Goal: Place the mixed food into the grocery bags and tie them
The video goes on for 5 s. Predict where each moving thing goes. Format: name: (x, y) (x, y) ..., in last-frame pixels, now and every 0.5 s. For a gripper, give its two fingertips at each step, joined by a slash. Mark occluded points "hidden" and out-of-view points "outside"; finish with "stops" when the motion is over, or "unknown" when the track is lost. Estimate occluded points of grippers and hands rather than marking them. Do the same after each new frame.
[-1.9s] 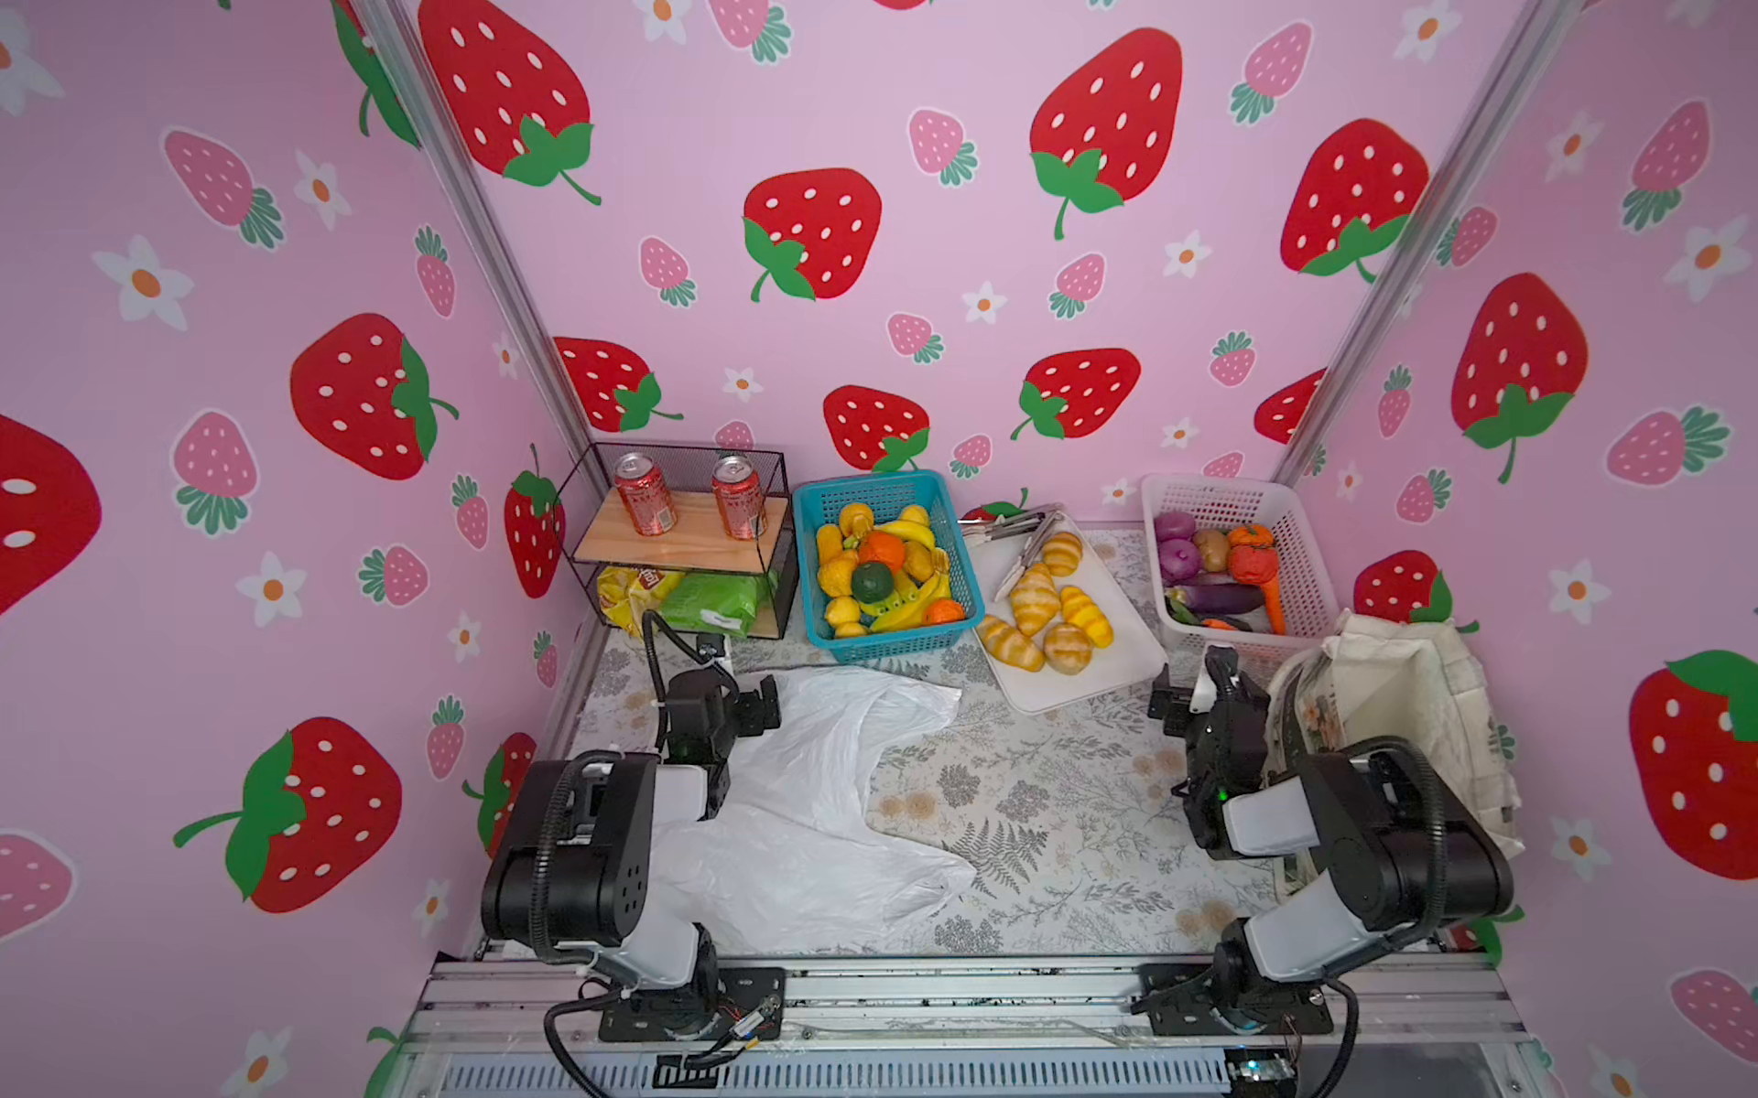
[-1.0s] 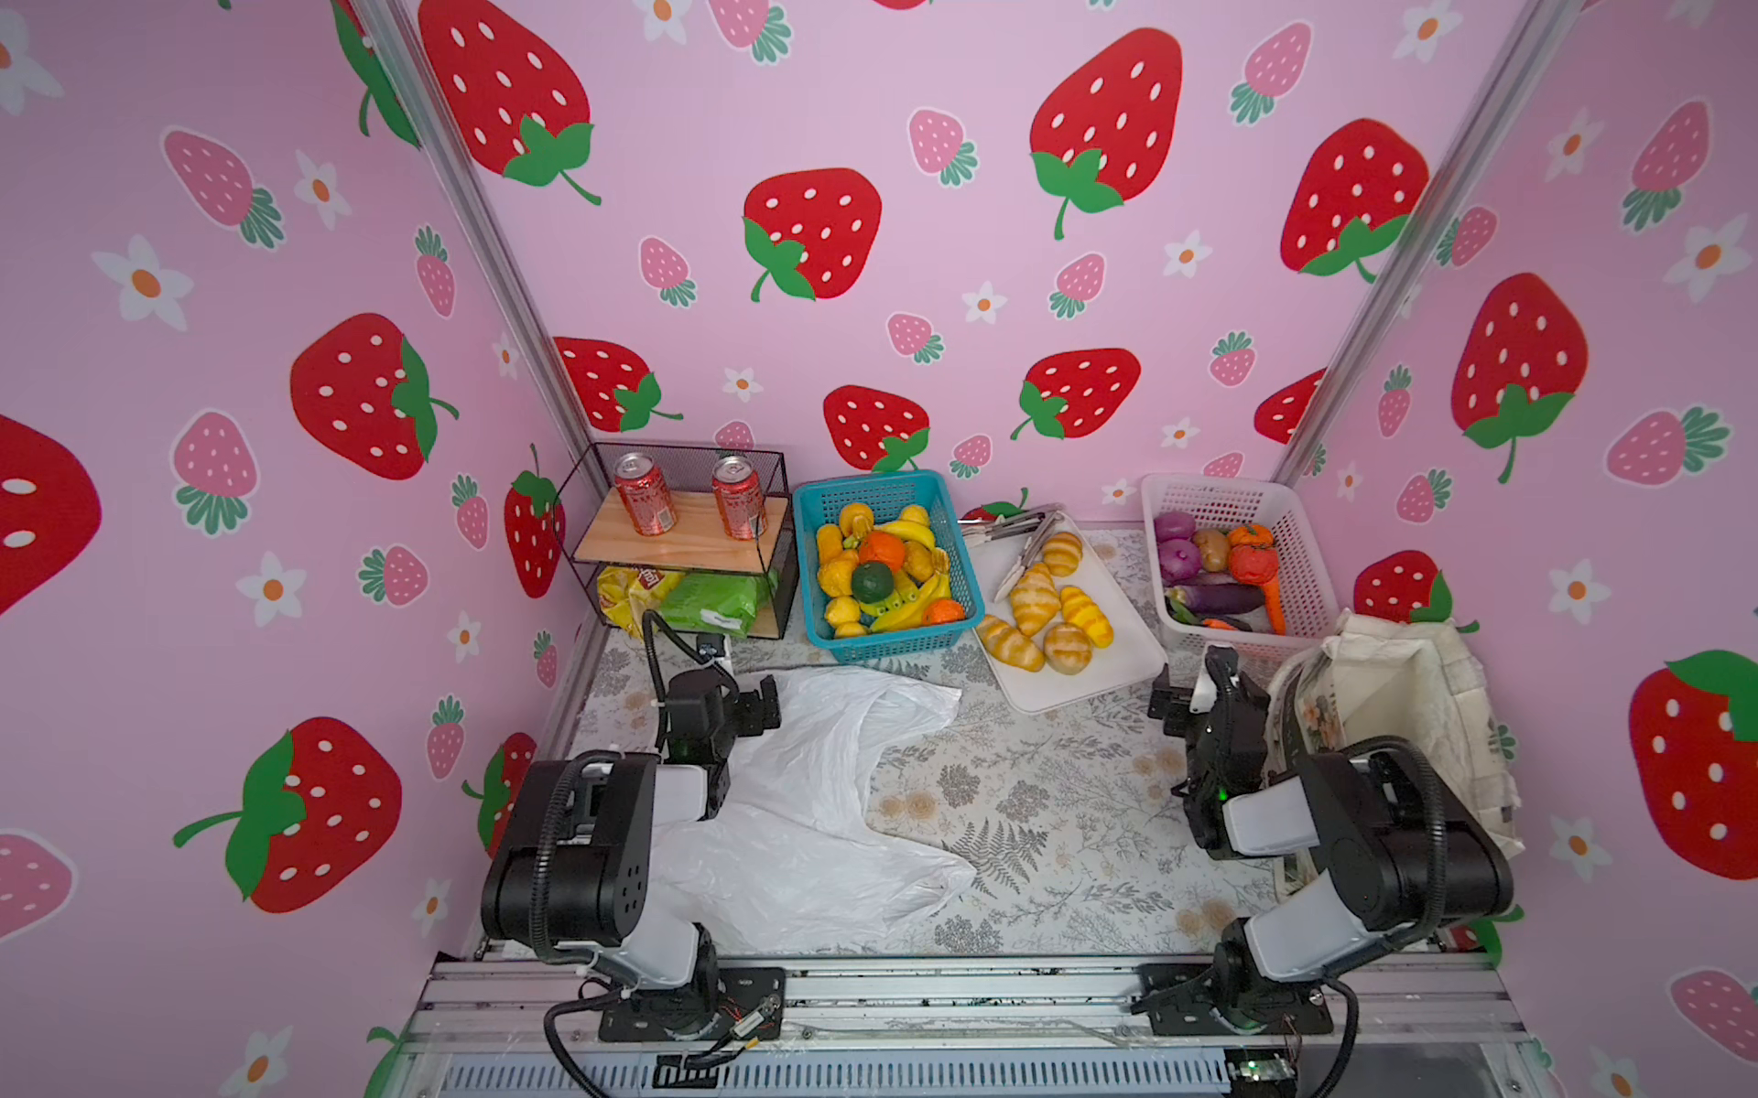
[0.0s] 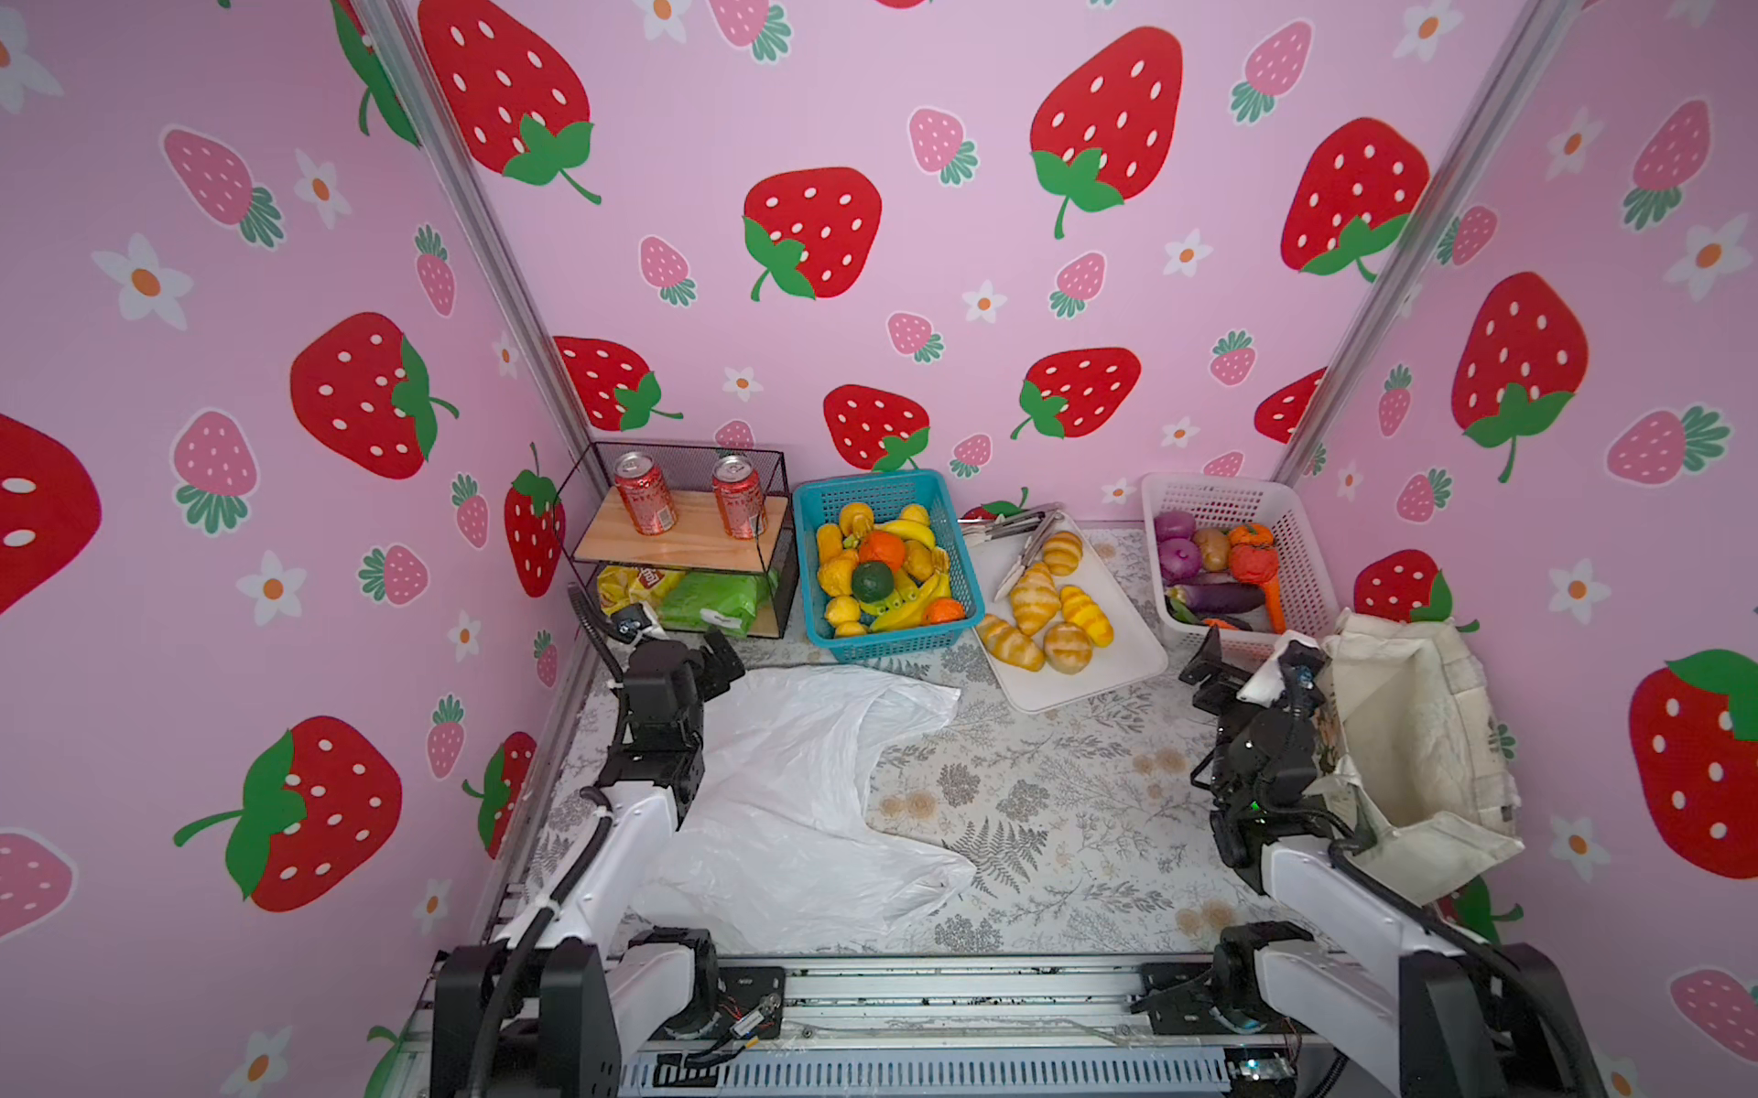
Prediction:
cream canvas tote bag: (1393, 763) (1393, 763) (1387, 769) (1384, 771) (1257, 788) (1119, 800) (1010, 791) (1009, 778) (964, 760) (948, 747) (998, 708)
white plastic bag: (772, 807) (772, 807) (772, 807) (772, 807) (772, 807) (771, 807) (766, 807) (766, 807) (747, 804) (720, 799) (715, 797)
robot's left gripper: (650, 664)/(715, 632) (820, 678)/(879, 665) (879, 690)/(941, 697) (880, 690)/(942, 698) (854, 683)/(920, 690) (797, 682)/(865, 673) (793, 693)/(860, 681) (794, 690)/(861, 681) (751, 681)/(816, 666) stops
robot's right gripper: (1220, 627)/(1289, 658) (1063, 602)/(1133, 603) (1315, 586)/(1405, 626) (1317, 668)/(1331, 675) (1196, 687)/(1199, 688) (988, 706)/(991, 706) (932, 663)/(981, 650) (1037, 666)/(1086, 661) (1003, 642)/(1008, 642) (973, 636)/(976, 636) (1046, 597)/(1049, 598)

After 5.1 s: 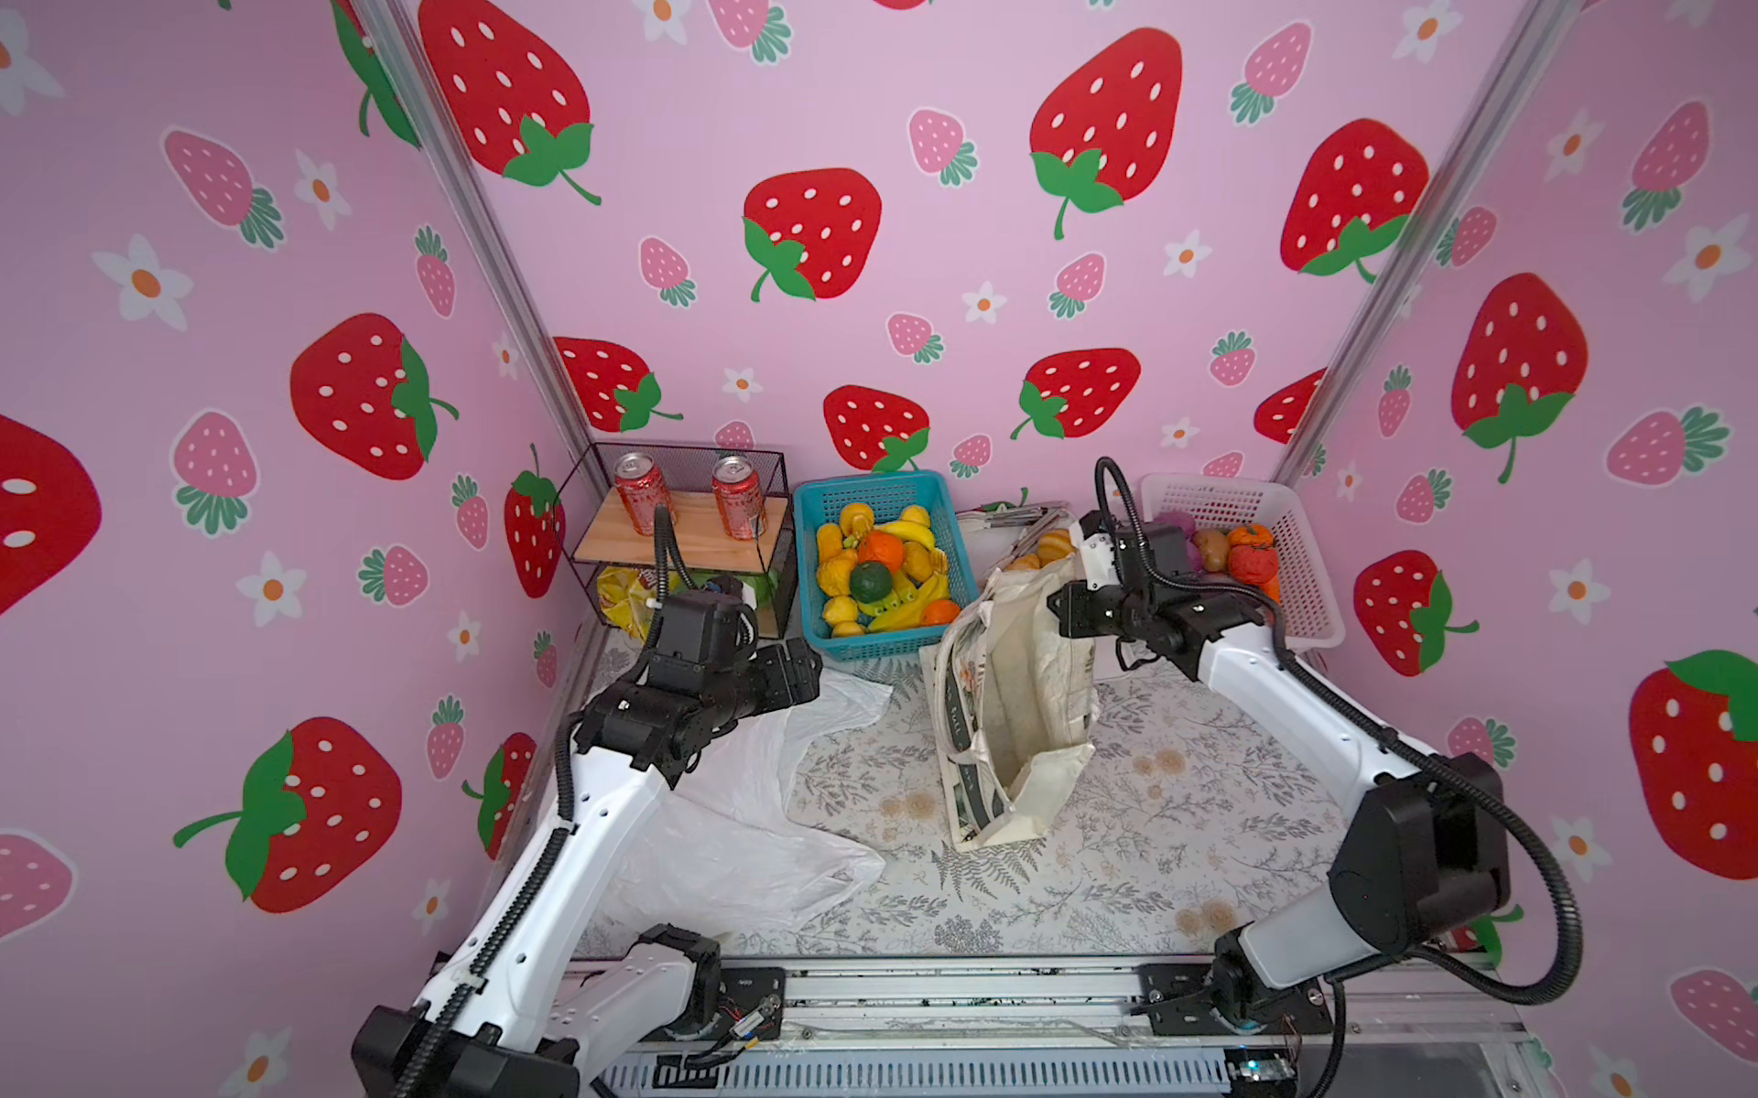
green chip bag: (711, 596) (711, 596) (711, 596) (711, 596) (717, 590) (713, 596) (703, 609) (733, 620) (912, 623) (926, 637) (939, 651)
yellow chip bag: (634, 596) (634, 596) hidden (634, 596) (634, 596) (623, 607) (599, 629) hidden hidden hidden hidden
robot's left gripper: (756, 678)/(818, 661) (660, 642)/(713, 601) (651, 596)/(696, 552) (693, 647)/(730, 603) (727, 640)/(752, 606) (733, 623)/(738, 616) (696, 599)/(697, 598) (726, 573)/(727, 573) (961, 593)/(962, 593) (985, 641)/(986, 642) (973, 653)/(975, 654)
robot's right gripper: (1051, 593)/(1054, 593) (1008, 598)/(1011, 597) stops

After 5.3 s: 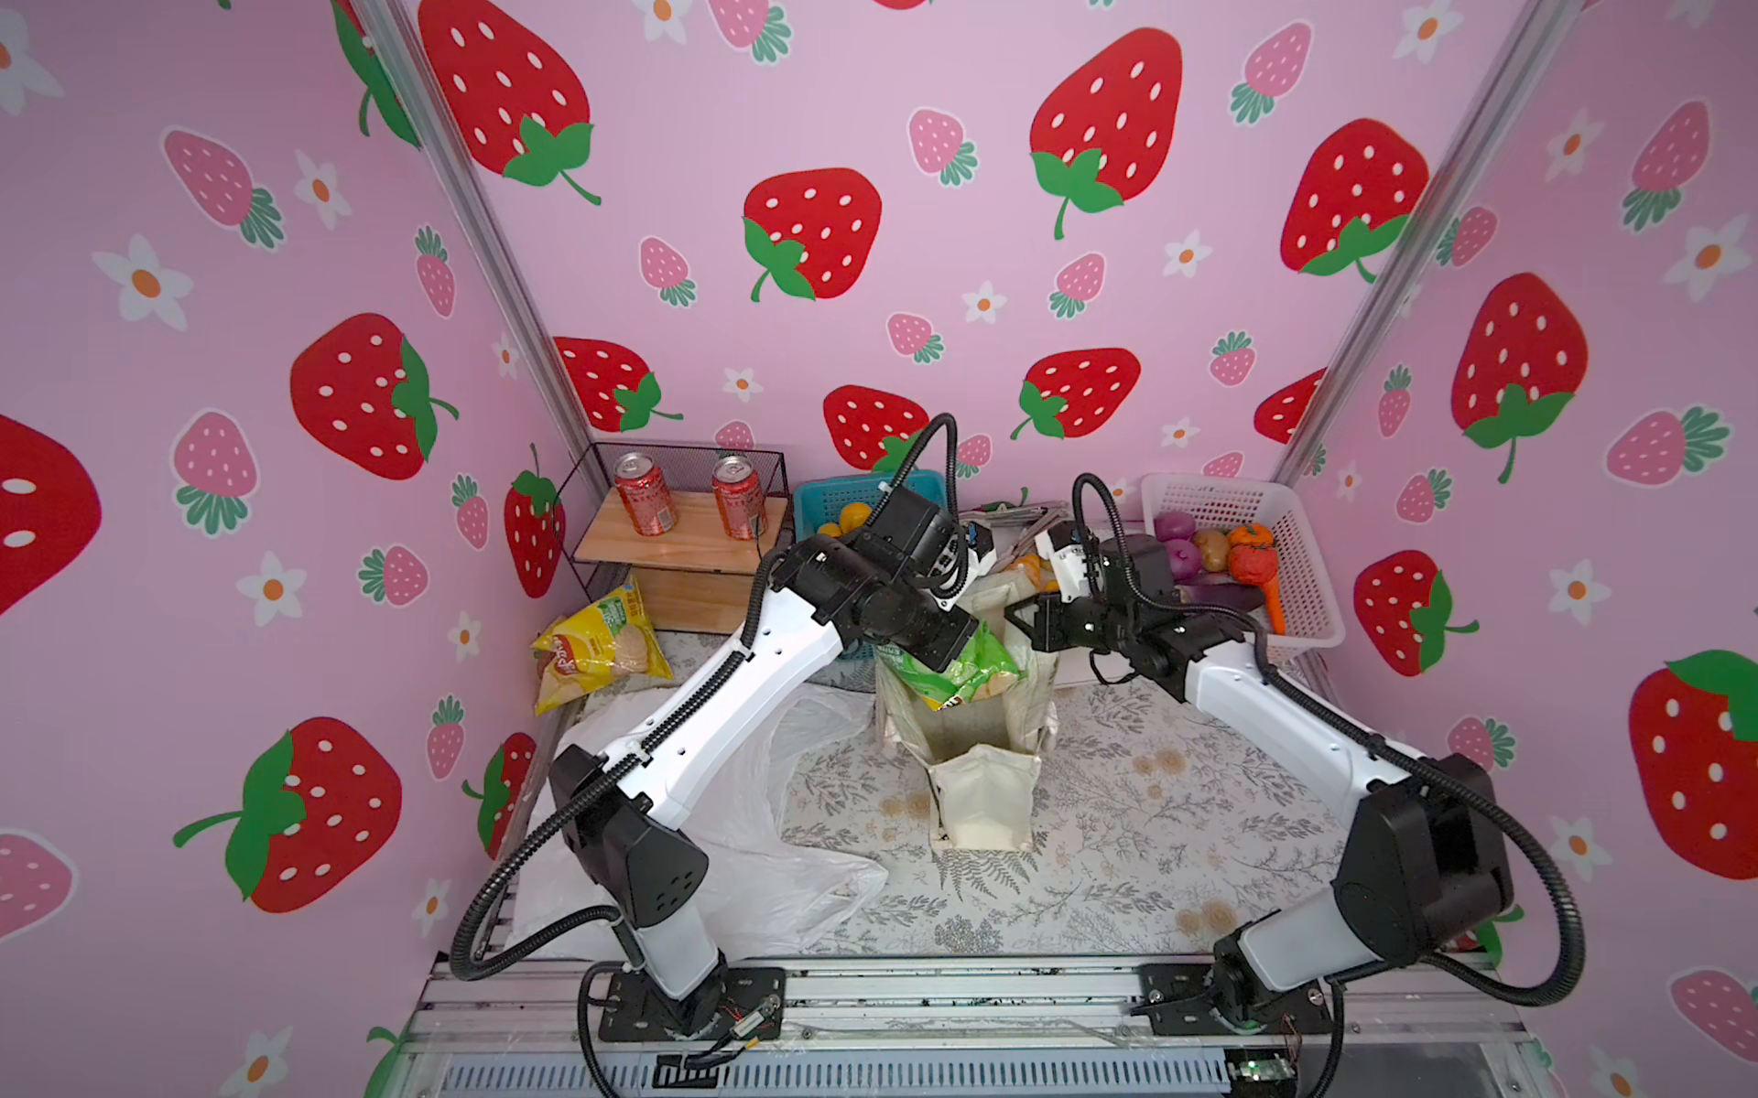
green chip bag: (948, 659) (948, 663) (952, 664) (959, 671) (965, 682) stops
yellow chip bag: (599, 648) (599, 648) (599, 648) (599, 648) (599, 648) (599, 648) (599, 648) (598, 648) (591, 646) (577, 642) (688, 594)
robot's left gripper: (958, 640)/(959, 641) (971, 655)/(972, 656) (959, 622)/(997, 650) (910, 636)/(952, 639) (969, 645)/(1009, 642) (830, 588)/(879, 582) (613, 691)/(649, 639) (626, 690)/(657, 646) (646, 667)/(658, 651) (633, 643)/(635, 640) (685, 619)/(687, 617)

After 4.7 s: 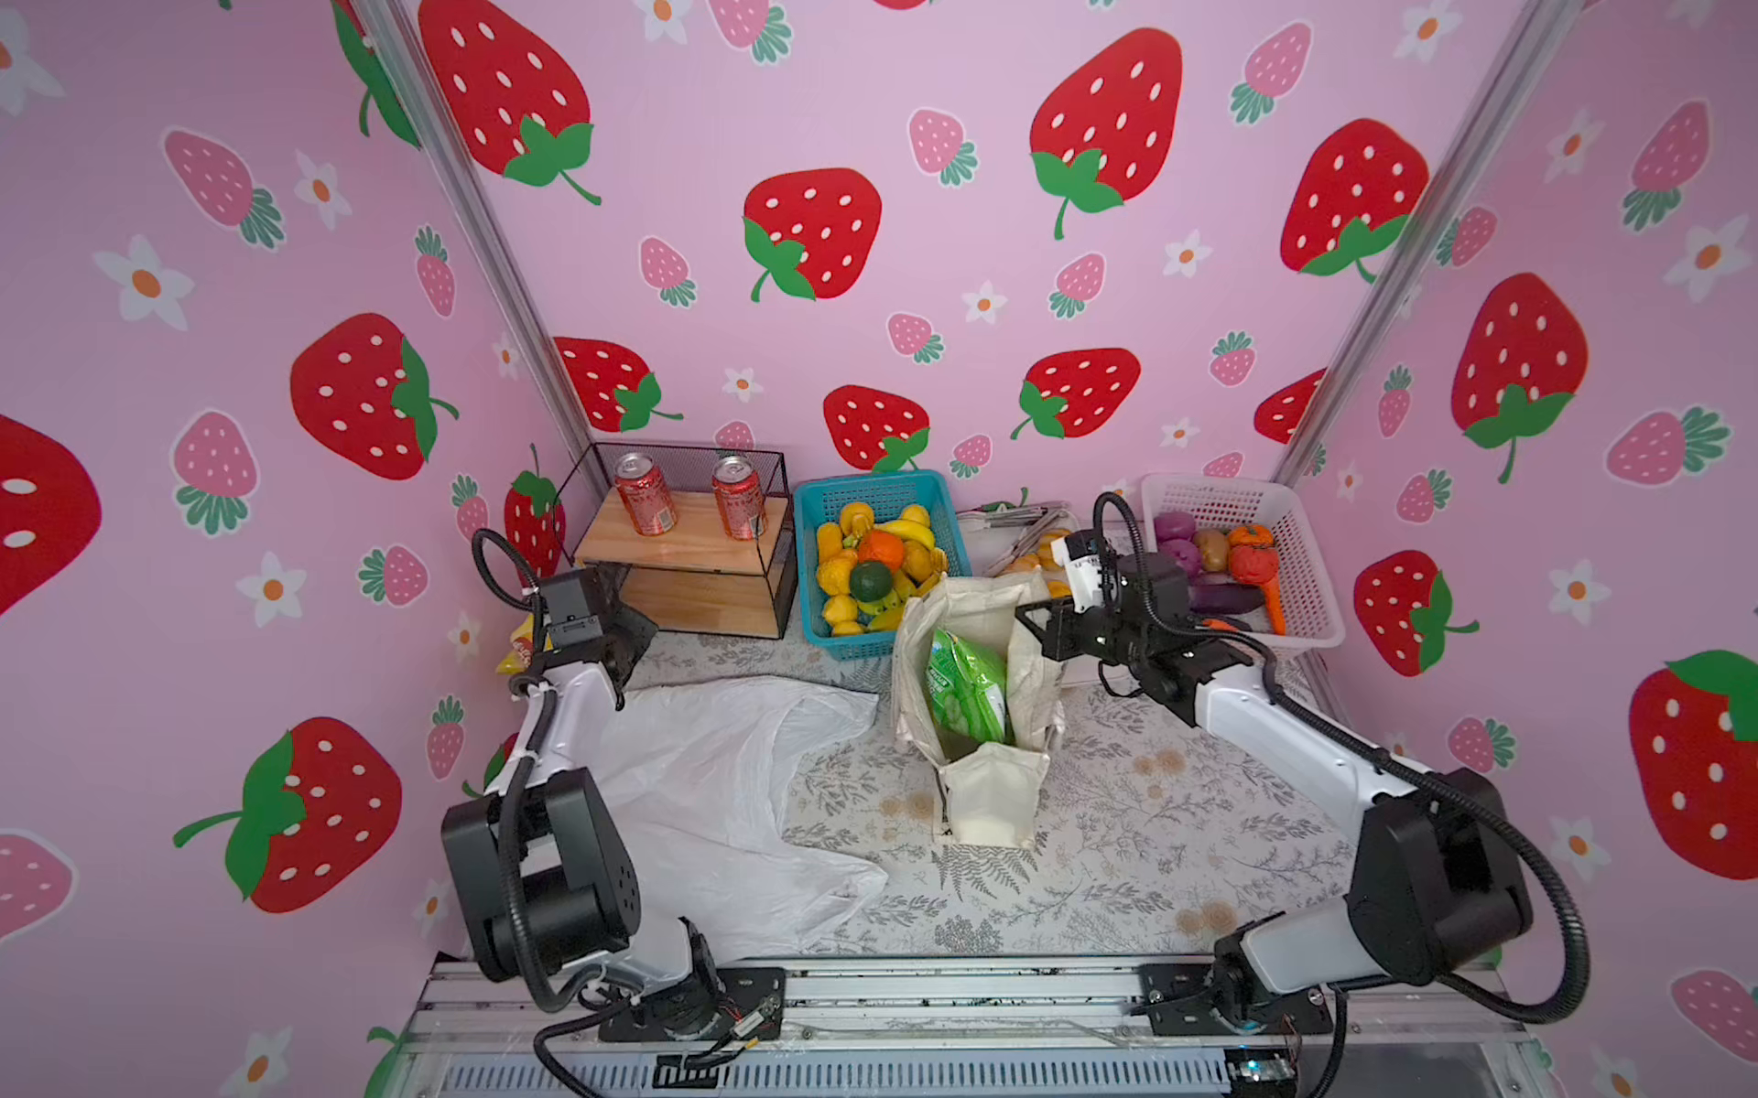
yellow chip bag: (563, 640) (771, 564) (863, 589) (925, 639) (983, 687) (983, 703) (982, 717) (987, 730) stops
robot's left gripper: (629, 637)/(630, 634) (787, 607)/(791, 606) (1026, 651)/(1029, 651) (1026, 682)/(1032, 678) (935, 644)/(983, 636) (967, 671)/(1029, 691) (974, 696)/(1004, 704) (981, 712)/(1019, 722) (958, 672)/(1016, 690) (907, 716)/(938, 716) (945, 709)/(947, 709)

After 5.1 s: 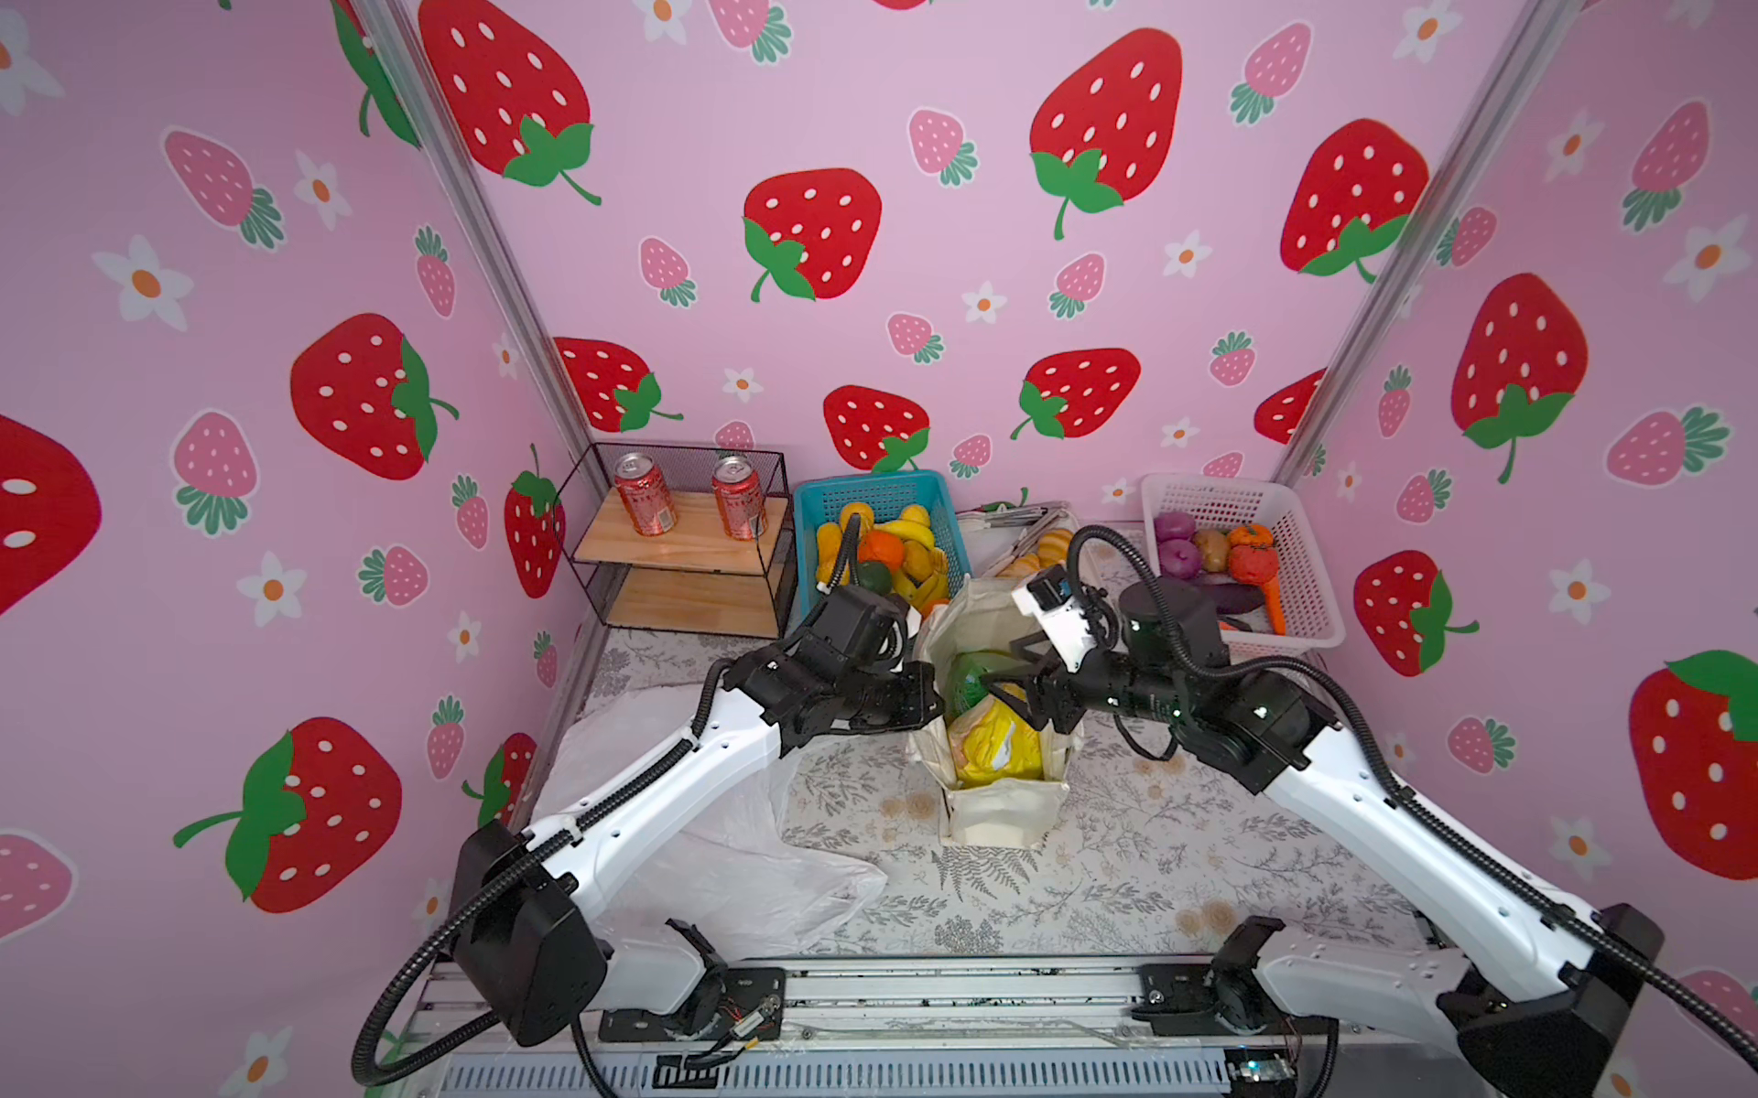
cream canvas tote bag: (994, 708) (987, 719) (979, 725) (978, 727) (1035, 720) (1132, 707) (1192, 708) (1233, 715) stops
green chip bag: (981, 694) (971, 707) (968, 711) (971, 711) (1021, 705) (1112, 693) (1170, 695) (1211, 704) stops
yellow chip bag: (994, 744) (984, 752) (978, 751) (981, 749) (1037, 742) (1133, 727) (1202, 728) (1259, 737) (1266, 738) (1266, 738) hidden
robot's left gripper: (943, 707)/(945, 707) (932, 709)/(933, 709) (924, 715)/(925, 715) (921, 715)/(923, 715) (961, 727)/(975, 725) (948, 721)/(976, 722) (865, 703)/(910, 705) (780, 710)/(840, 710) (726, 740)/(788, 740) (733, 734)/(766, 734) (770, 728)/(771, 728)
robot's right gripper: (979, 674)/(1008, 646) (949, 753)/(964, 733) (972, 704)/(1006, 671) (1029, 659)/(1068, 651) (1083, 650)/(1084, 650) (1196, 639)/(1198, 639) (1281, 621)/(1283, 621) (1247, 604)/(1287, 611) (1171, 576)/(1246, 579) (1117, 594)/(1179, 585) (1080, 610)/(1133, 592)

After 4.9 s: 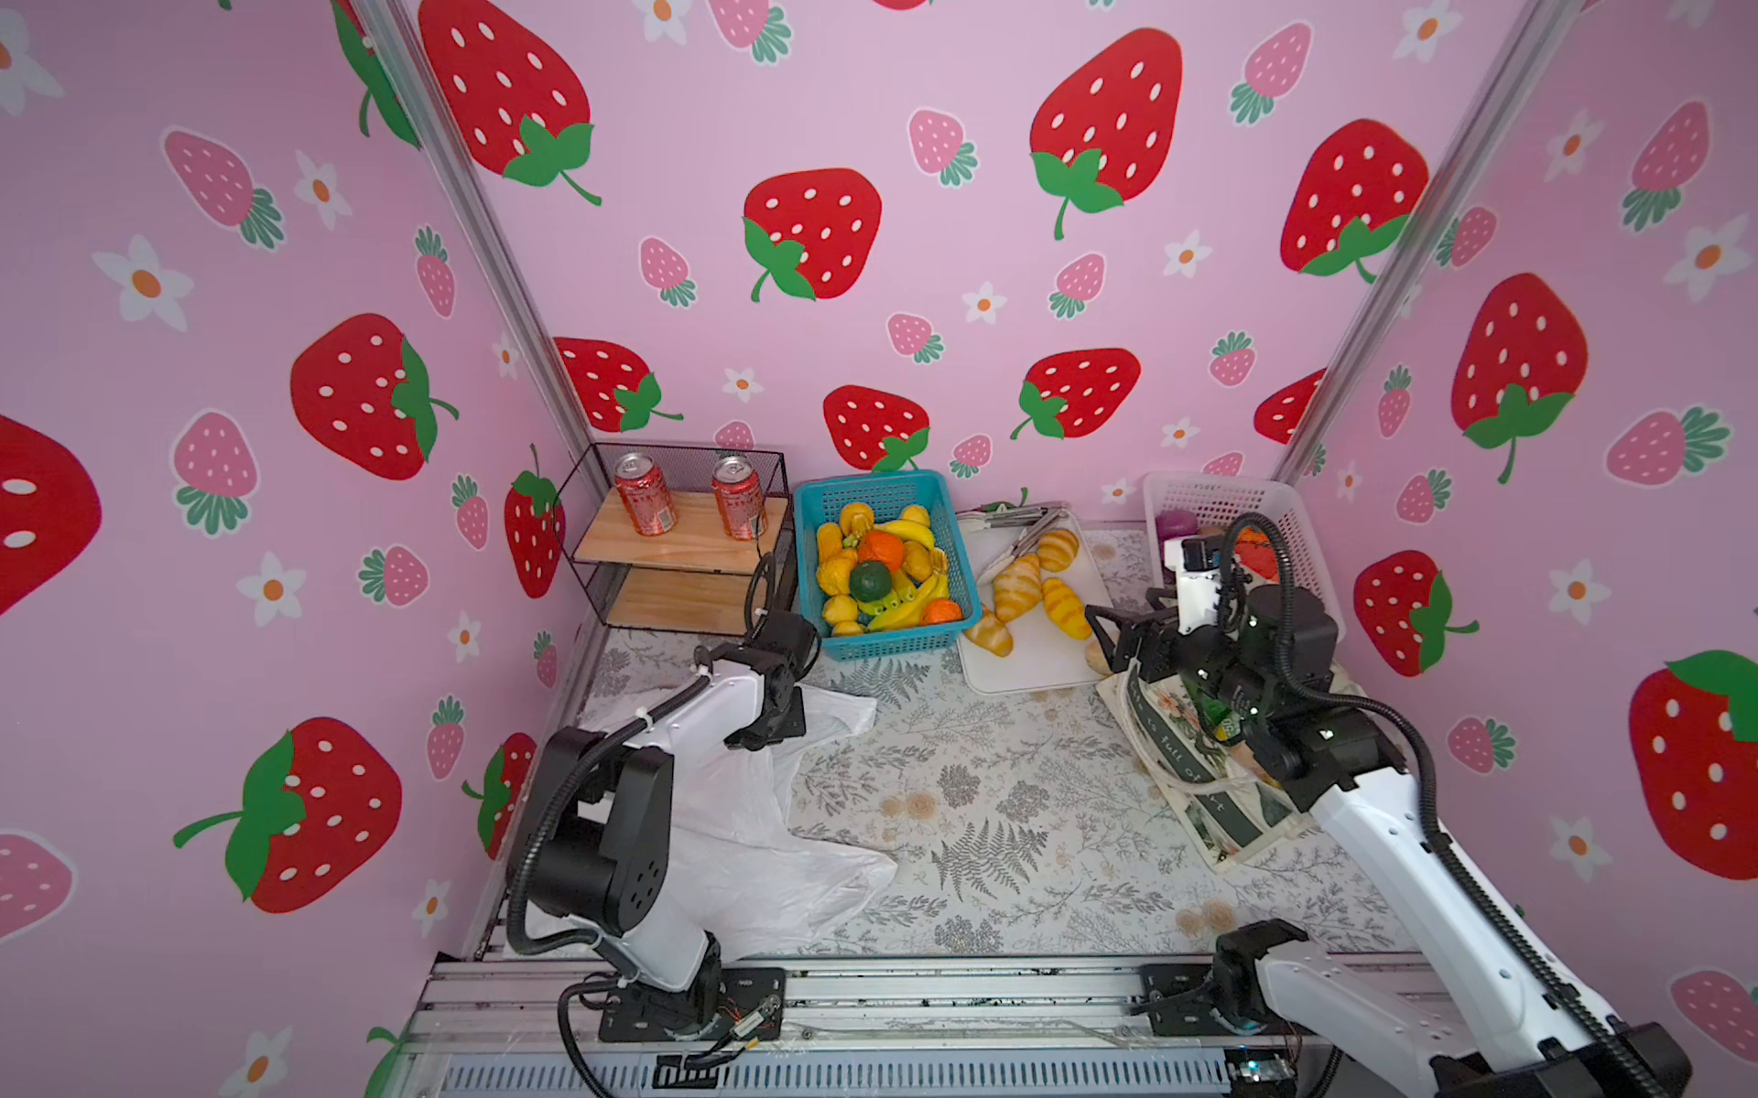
white plastic bag: (700, 815) (761, 807) (819, 791) (844, 773) (883, 757) (999, 724) (1064, 768) (1058, 764) (1039, 747) stops
robot's left gripper: (761, 732)/(763, 732) (806, 704)/(807, 703) (839, 670)/(840, 669) (846, 653)/(846, 652) (854, 662)/(854, 661) (925, 670)/(926, 669) (959, 698)/(969, 695) (915, 701)/(951, 705) (941, 740)/(981, 730) (982, 750)/(1005, 741) (1000, 740)/(1001, 740)
robot's right gripper: (1088, 607)/(1143, 593) (990, 642)/(1030, 606) (948, 707)/(982, 665) (894, 725)/(920, 692) (911, 696)/(911, 696) (1040, 647)/(1040, 647) (1065, 666)/(1066, 666) (1048, 660)/(1048, 660) (1040, 655)/(1040, 655) (1040, 651)/(1040, 651) (1060, 655)/(1060, 655)

